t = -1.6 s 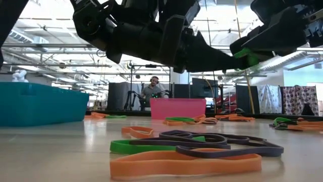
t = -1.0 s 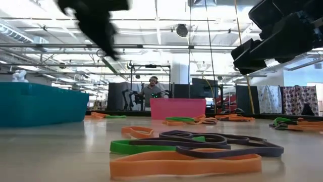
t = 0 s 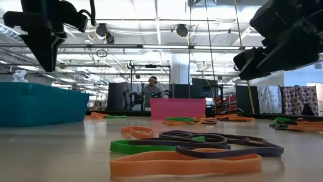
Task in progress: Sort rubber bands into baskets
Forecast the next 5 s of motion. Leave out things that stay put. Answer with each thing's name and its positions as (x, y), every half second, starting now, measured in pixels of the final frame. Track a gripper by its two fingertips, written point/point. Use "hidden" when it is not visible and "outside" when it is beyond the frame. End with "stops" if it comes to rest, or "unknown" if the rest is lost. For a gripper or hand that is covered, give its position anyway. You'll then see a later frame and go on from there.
green rubber band: (180, 119) (180, 119) (180, 119) (180, 119) (179, 119) (186, 106) hidden hidden hidden hidden hidden
robot's left gripper: (53, 71)/(50, 72) (122, 67)/(123, 68) (185, 93)/(186, 94) (178, 116)/(179, 118) (173, 120)/(174, 122) (187, 106)/(187, 106) (128, 74)/(128, 74) (57, 71)/(57, 71) (49, 80)/(48, 82) (87, 82)/(88, 84) (120, 104)/(123, 104)
robot's right gripper: (258, 71)/(242, 77) (256, 68)/(241, 74) (256, 69)/(241, 76) (258, 97)/(243, 101) (237, 94)/(228, 96) (235, 94)/(227, 96) (235, 95)/(228, 97) (231, 89)/(224, 92) (230, 87)/(224, 90) (229, 85)/(222, 88) (229, 84)/(221, 87)

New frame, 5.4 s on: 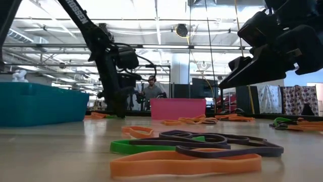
green rubber band: (116, 117) (116, 117) (119, 108) (122, 99) (97, 82) (55, 71) hidden hidden hidden hidden hidden
robot's left gripper: (120, 118)/(123, 118) (122, 118)/(125, 119) (120, 118)/(122, 119) (134, 110)/(134, 110) (87, 69)/(87, 69) (58, 77)/(57, 77) (59, 84)/(58, 83) (117, 55)/(116, 50) (141, 54)/(134, 44) (139, 107)/(126, 99) (128, 136)/(115, 133)
robot's right gripper: (229, 85)/(221, 87) (229, 85)/(221, 87) (229, 84)/(221, 87) (229, 84)/(222, 87) (229, 85)/(222, 88) (228, 83)/(221, 86) (228, 83)/(221, 86) (228, 82)/(221, 85) (227, 80)/(220, 84) stops

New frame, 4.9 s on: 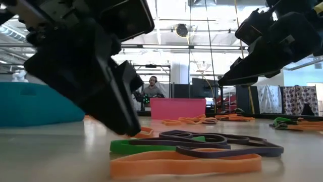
green rubber band: (156, 145) (154, 146) (158, 142) (165, 124) (169, 75) (108, 79) (76, 81) (59, 89) (58, 91) hidden hidden
dark purple rubber band: (180, 144) (177, 143) (177, 142) (178, 137) (175, 147) stops
dark purple rubber band: (193, 138) (188, 137) (190, 136) (191, 130) (188, 123) (182, 135) stops
robot's left gripper: (133, 132)/(122, 129) (119, 143)/(105, 142) (127, 144)/(116, 144) (120, 138)/(120, 138) (149, 54)/(149, 54) (100, 60)/(100, 60) (68, 62)/(68, 62) (47, 75)/(47, 75) (56, 79)/(53, 81) (82, 70)/(76, 72) (199, 38)/(200, 35)
robot's right gripper: (226, 78)/(220, 84) (226, 78)/(220, 84) (226, 78)/(220, 84) (226, 78)/(220, 84) (227, 80)/(221, 85) (228, 82)/(221, 86) (228, 83)/(221, 85) (231, 88)/(222, 89) (230, 85)/(222, 87) (243, 77)/(235, 81) (297, 98)/(289, 101)

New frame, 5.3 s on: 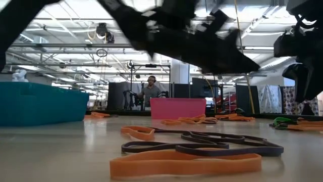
green rubber band: (283, 122) (283, 122) (283, 122) (286, 122) (287, 114) (234, 102) (176, 87) (108, 72) hidden hidden hidden
robot's left gripper: (255, 70)/(262, 68) (279, 103)/(290, 103) (276, 116)/(286, 116) (277, 120)/(284, 121) (285, 103)/(285, 103) (259, 74)/(260, 74) (168, 74)/(167, 74) (108, 51)/(108, 51) (56, 70)/(56, 71) (47, 93)/(46, 93) (60, 76)/(58, 76)
robot's right gripper: (308, 99)/(300, 102) (308, 100)/(299, 102) (305, 99)/(296, 101) (305, 99)/(296, 101) (305, 99)/(296, 101) (303, 99)/(295, 101) (281, 89)/(275, 92) (235, 42)/(230, 48) (224, 62)/(219, 64) (222, 67)/(217, 69) (222, 65)/(217, 68)

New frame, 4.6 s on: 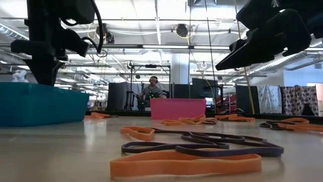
orange rubber band: (186, 121) (186, 121) (186, 121) (186, 121) (186, 121) (185, 122) (187, 86) (91, 45) hidden hidden hidden
robot's left gripper: (49, 92)/(46, 93) (78, 69)/(75, 68) (163, 67)/(163, 66) (187, 106)/(190, 107) (190, 118)/(193, 119) (187, 123)/(189, 125) (198, 85)/(198, 85) (112, 42)/(111, 42) outside outside outside
robot's right gripper: (222, 67)/(217, 69) (220, 63)/(216, 65) (222, 66)/(218, 69) (222, 76)/(218, 78) (220, 84)/(216, 85) stops

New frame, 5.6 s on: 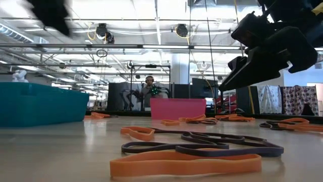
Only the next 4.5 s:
orange rubber band: (99, 115) (99, 115) (99, 115) (99, 115) (101, 113) (103, 110) (77, 81) (16, 46) hidden hidden
robot's left gripper: (74, 38)/(71, 32) (119, 82)/(122, 82) (107, 105)/(110, 105) (102, 113)/(104, 115) (97, 116)/(99, 117) (100, 112)/(100, 112) (86, 80)/(86, 80) outside outside outside
robot's right gripper: (227, 88)/(221, 90) (238, 95)/(231, 97) (256, 95)/(245, 98) (256, 95)/(245, 98) (255, 94)/(246, 98) (264, 94)/(252, 98) (263, 93)/(251, 97) (256, 92)/(246, 95) (254, 88)/(244, 92) (252, 83)/(241, 86)

